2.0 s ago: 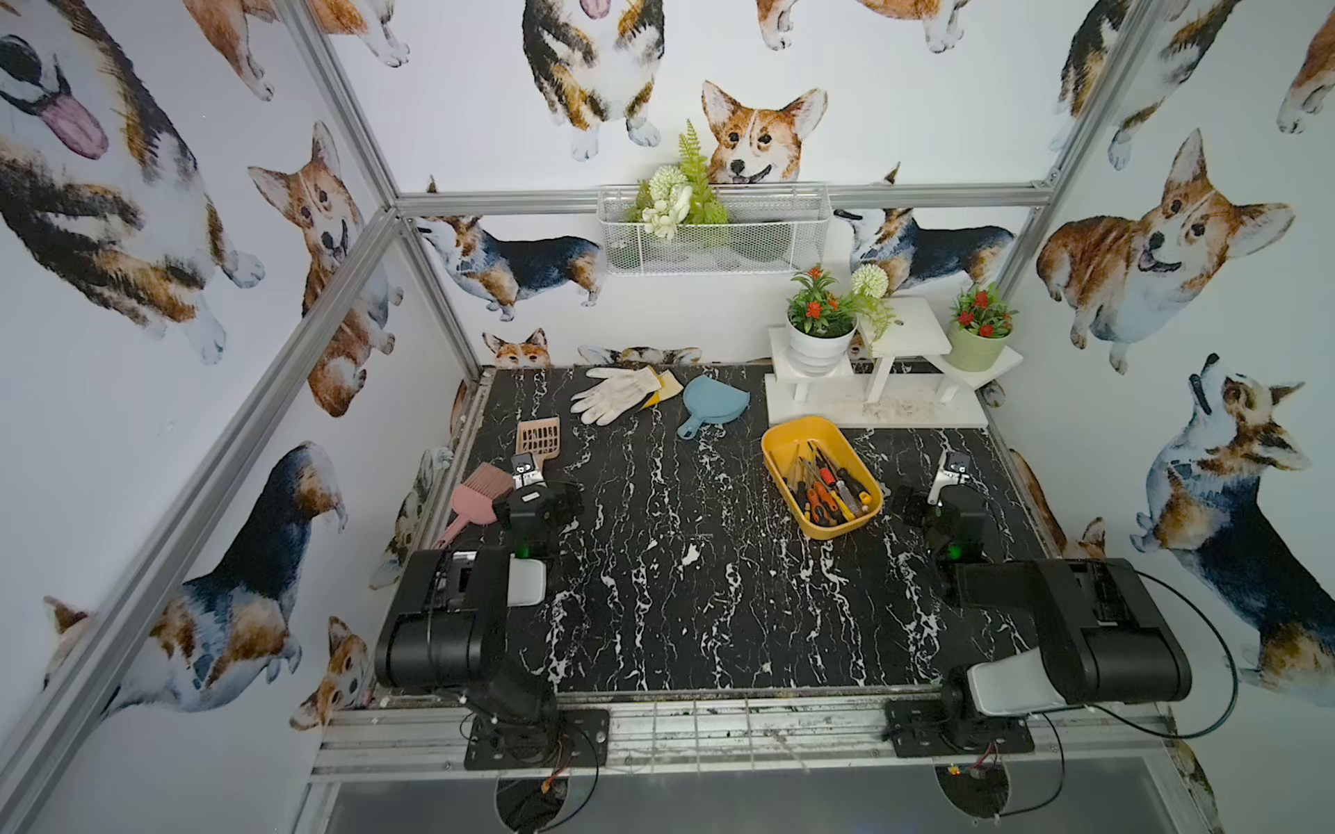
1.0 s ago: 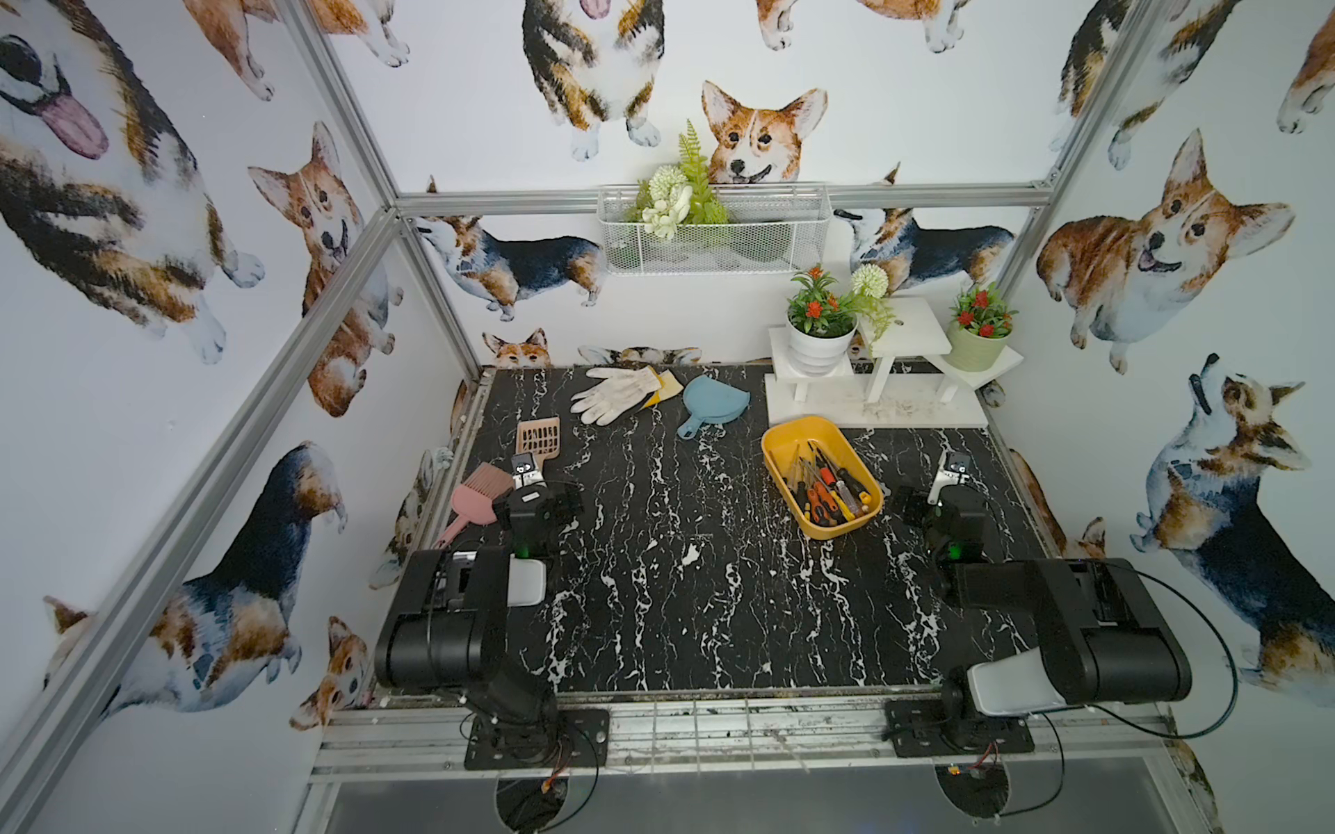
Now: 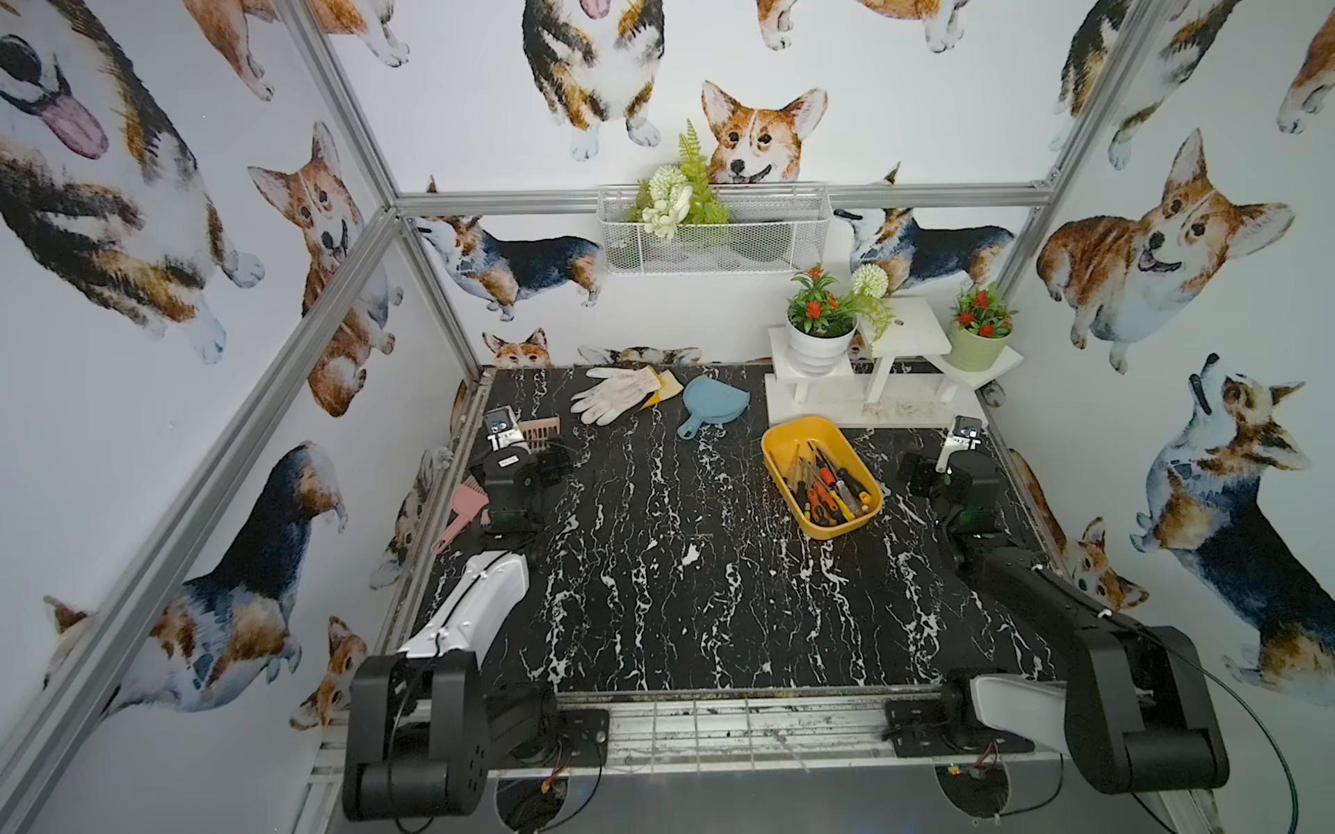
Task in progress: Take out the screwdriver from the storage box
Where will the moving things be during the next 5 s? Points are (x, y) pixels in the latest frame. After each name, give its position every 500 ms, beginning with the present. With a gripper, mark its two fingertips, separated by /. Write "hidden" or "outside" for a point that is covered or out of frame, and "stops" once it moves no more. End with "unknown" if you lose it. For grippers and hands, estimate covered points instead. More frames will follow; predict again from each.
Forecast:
yellow storage box: (822, 475) (822, 475) (822, 475) (822, 475) (822, 475) (822, 475) (822, 475) (822, 475) (815, 477) (801, 476) (766, 481)
black screwdriver with yellow cap: (847, 477) (847, 477) (847, 477) (847, 477) (847, 477) (847, 477) (847, 477) (847, 477) (842, 480) (828, 481) (793, 485)
clear-handled screwdriver: (843, 494) (843, 494) (843, 494) (843, 494) (843, 494) (843, 494) (843, 494) (843, 494) (837, 496) (820, 496) (787, 502)
black screwdriver with red cap: (822, 463) (822, 463) (822, 463) (822, 463) (822, 463) (822, 463) (822, 463) (822, 463) (817, 465) (807, 463) (775, 466)
left gripper: (567, 452)/(567, 473) (598, 447)/(598, 472) (620, 459)/(620, 486) (623, 459)/(623, 488) (637, 457)/(637, 486) (667, 457)/(667, 487) (698, 458)/(696, 493) (708, 462)/(706, 501) (709, 465)/(707, 504) (709, 461)/(707, 499) (709, 457)/(707, 493)
right gripper: (903, 461)/(907, 482) (903, 448)/(907, 476) (872, 446)/(876, 477) (867, 446)/(874, 478) (863, 449)/(869, 479) (857, 449)/(865, 478) (847, 448)/(857, 474) (848, 455)/(857, 473) (848, 461)/(857, 478) (840, 464)/(846, 479) (804, 467)/(810, 481)

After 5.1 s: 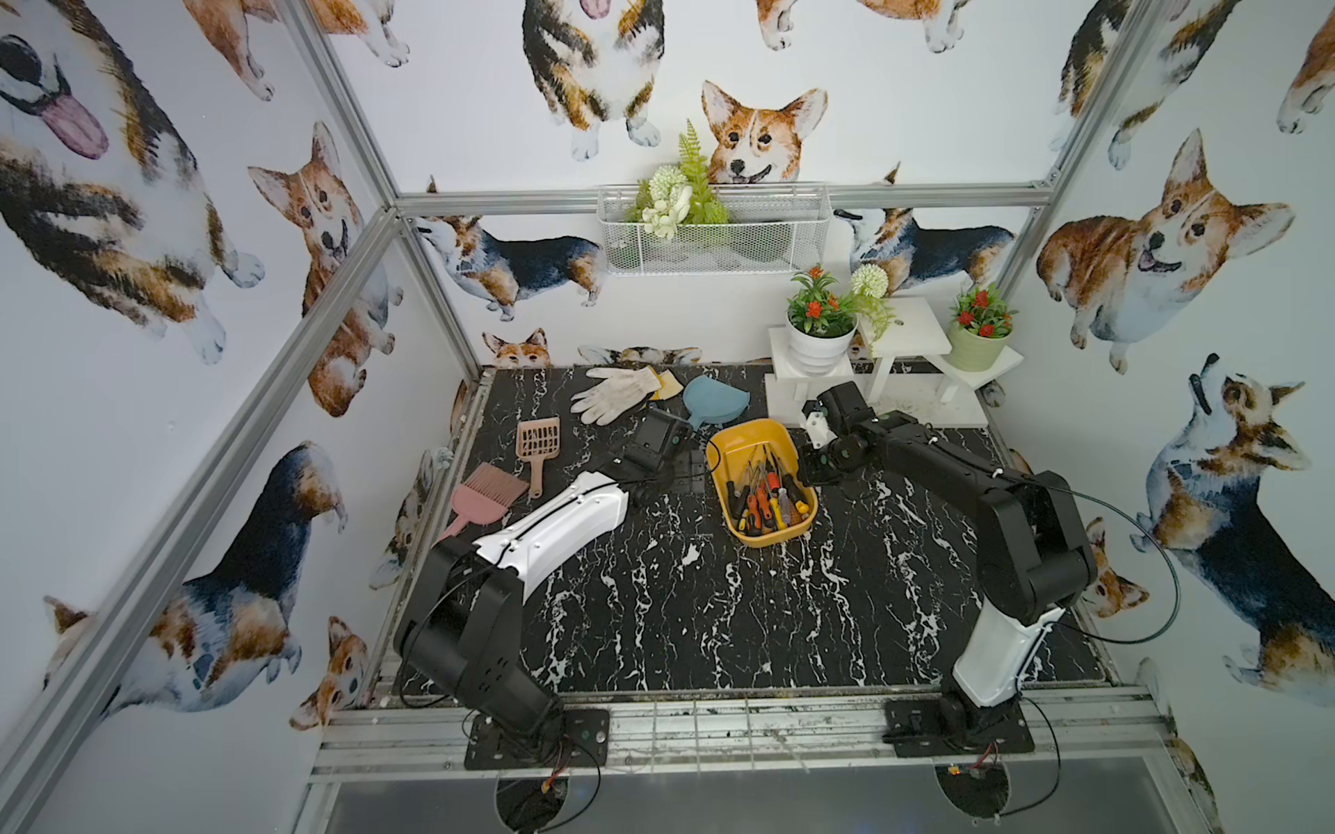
yellow storage box: (761, 482) (734, 494) (722, 496) (722, 496) (718, 497) (712, 498) (705, 496) stops
black screwdriver with yellow cap: (788, 486) (757, 498) (743, 498) (743, 498) (740, 501) (735, 502) stops
clear-handled screwdriver: (782, 502) (751, 515) (738, 515) (738, 515) (735, 516) (728, 516) (720, 515) stops
black screwdriver with red cap: (770, 467) (738, 480) (724, 482) (724, 482) (723, 483) (717, 484) (708, 484) stops
left gripper: (709, 457)/(707, 492) (711, 463)/(705, 496) (707, 477)/(699, 509) (702, 486)/(692, 513) (693, 492)/(683, 516) (687, 496)/(676, 517) (680, 498)/(668, 517) stops
right gripper: (799, 467)/(805, 482) (768, 480)/(776, 492) (753, 484)/(761, 496) (750, 483)/(759, 495) (747, 478)/(757, 492) (738, 484)/(750, 500) (723, 499)/(735, 518) stops

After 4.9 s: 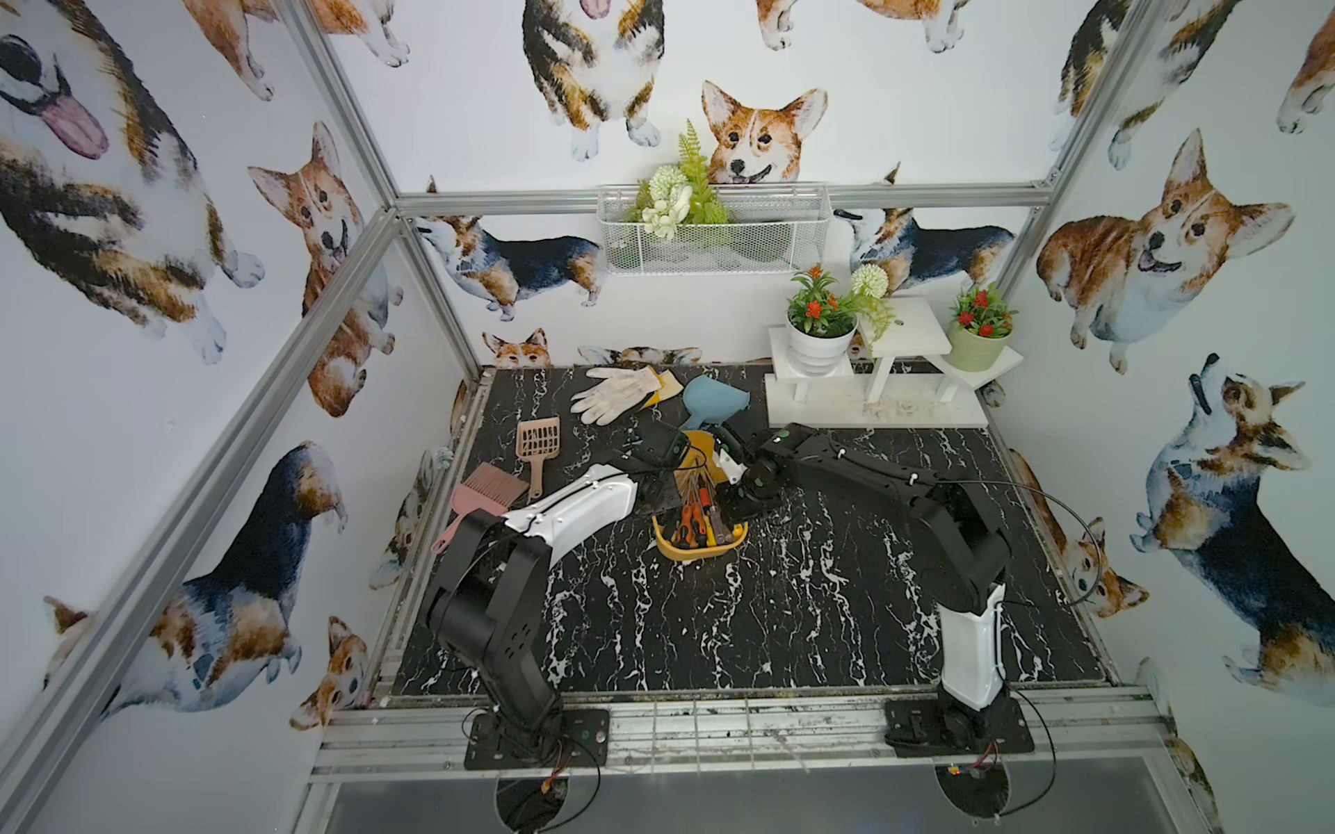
black screwdriver with yellow cap: (728, 502) (734, 492) (768, 475) (819, 469) (847, 486) (848, 496) (849, 507) stops
right gripper: (722, 511)/(734, 517) (728, 502)/(741, 507) (764, 483)/(776, 487) (814, 475)/(827, 479) (843, 494)/(855, 496) (843, 505)/(856, 506) (843, 515)/(857, 515) (836, 515)/(857, 519) (831, 508)/(856, 516) (837, 483)/(857, 498) (796, 484)/(816, 500)

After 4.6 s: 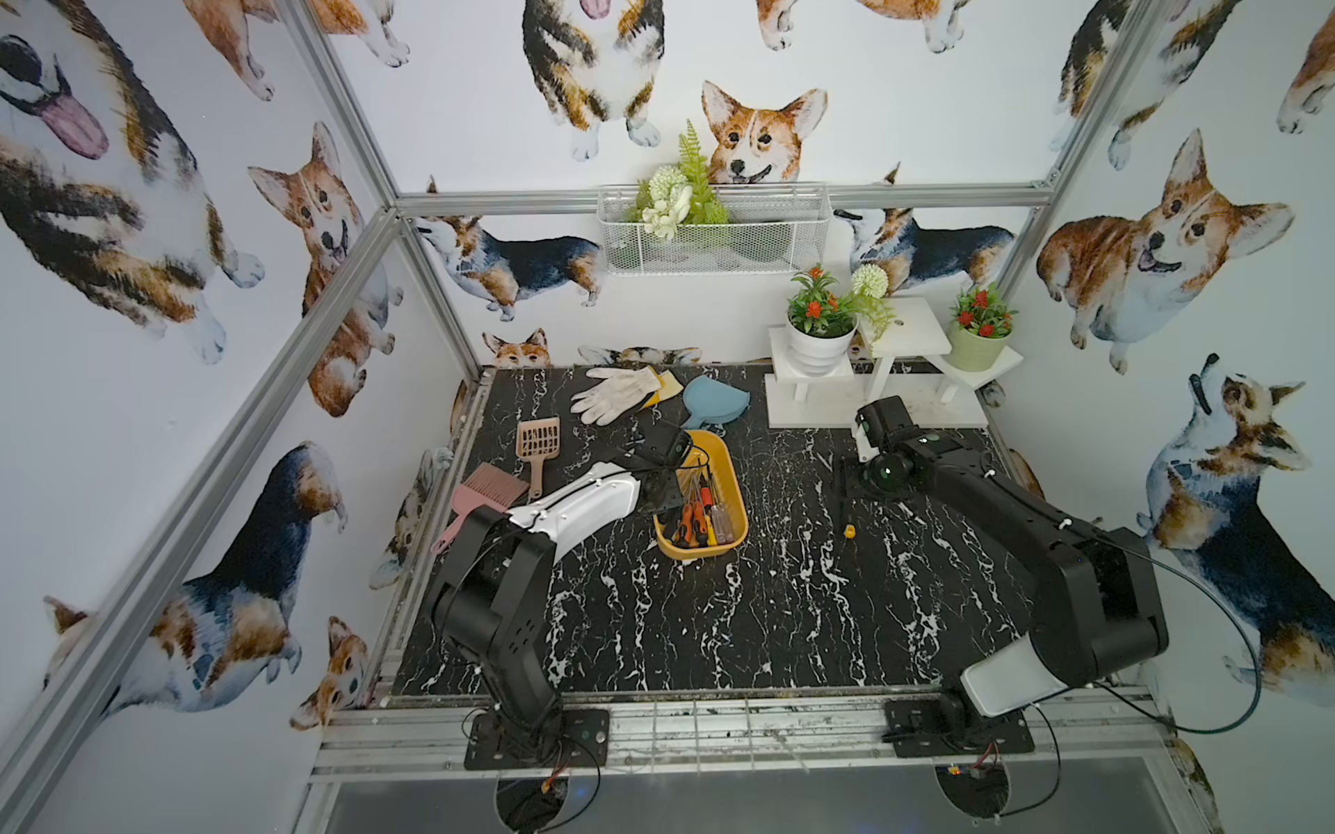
right gripper: (839, 477)/(857, 494) (786, 486)/(805, 502) (732, 495)/(753, 510) (709, 503)/(730, 516) (705, 510)/(727, 521) (704, 516)/(726, 524) (708, 518)/(728, 525) stops

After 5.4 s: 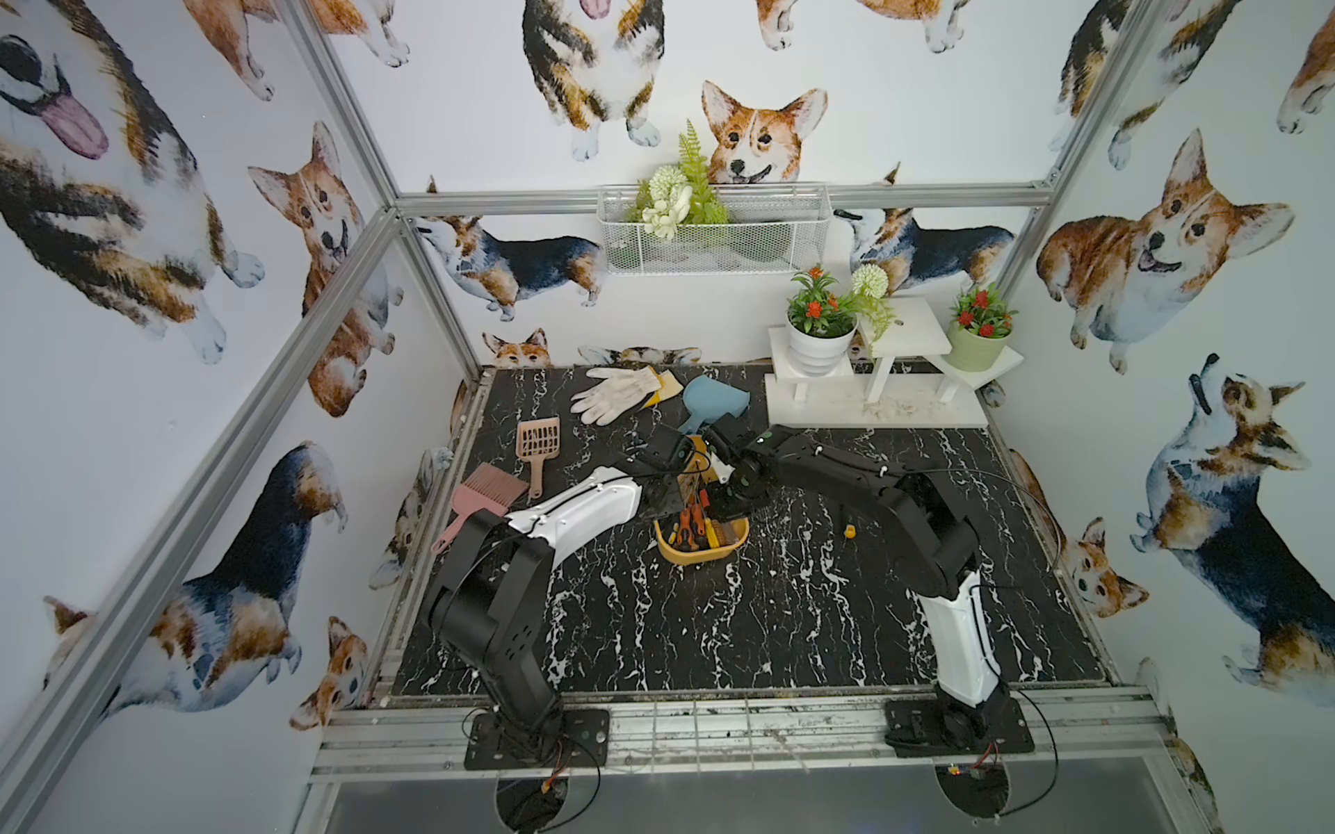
clear-handled screwdriver: (726, 517) (736, 501) (747, 486) (785, 483) (827, 499) (831, 512) stops
right gripper: (718, 515)/(730, 517) (729, 498)/(741, 501) (740, 482)/(753, 486) (779, 474)/(792, 478) (819, 488)/(831, 491) (824, 504)/(837, 506) (819, 507)/(838, 510) (803, 491)/(823, 499) (786, 471)/(803, 485) (742, 469)/(761, 482) (717, 474)/(736, 487)

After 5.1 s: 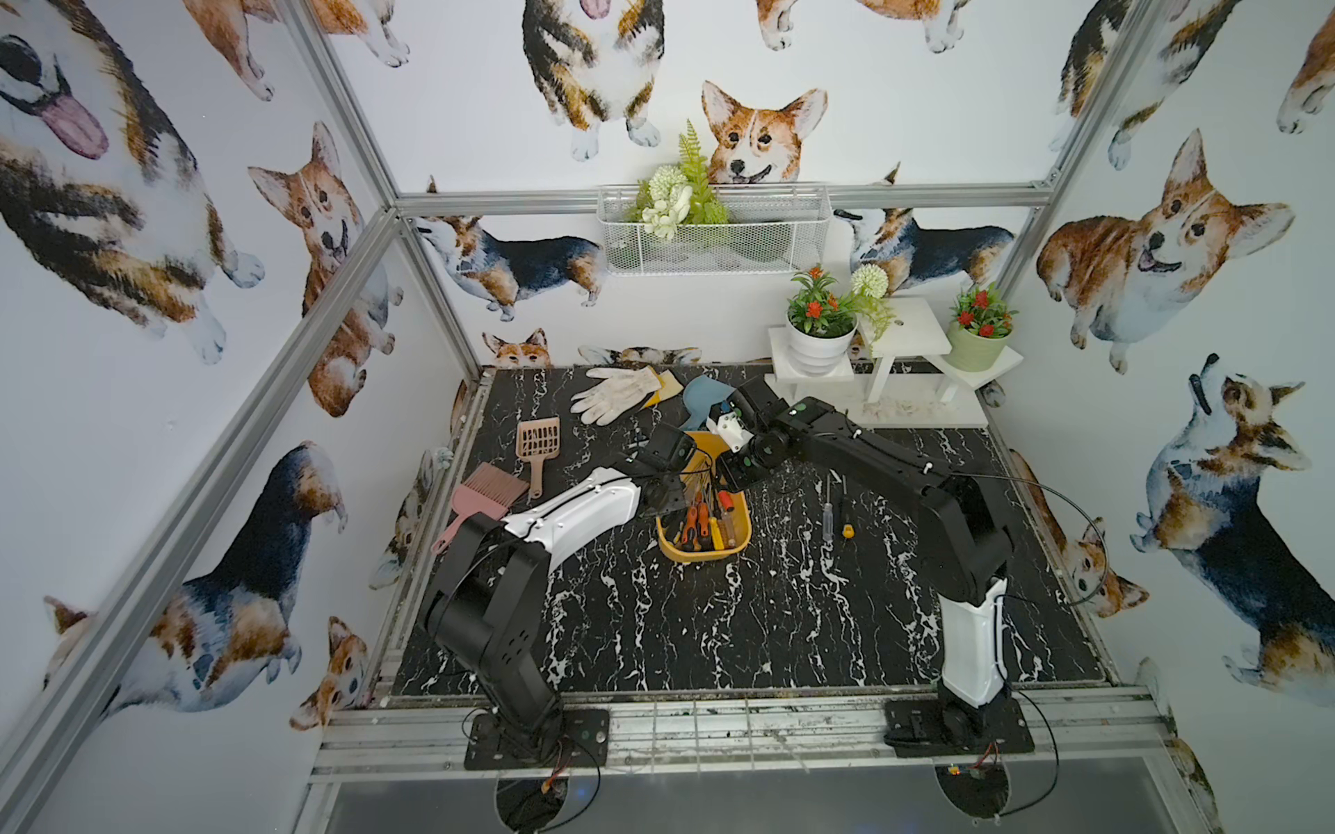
black screwdriver with red cap: (720, 488) (721, 491) (722, 495) (724, 495) (728, 492) (739, 483) (767, 475) (798, 485) (807, 497) stops
right gripper: (713, 475)/(732, 488) (710, 488)/(729, 497) (710, 496)/(728, 500) (715, 497)/(730, 499) (722, 495)/(735, 497) (733, 487)/(745, 489) (761, 480)/(773, 482) (791, 490)/(804, 492) (801, 501)/(814, 503) (805, 509)/(818, 511) (801, 509)/(822, 511)

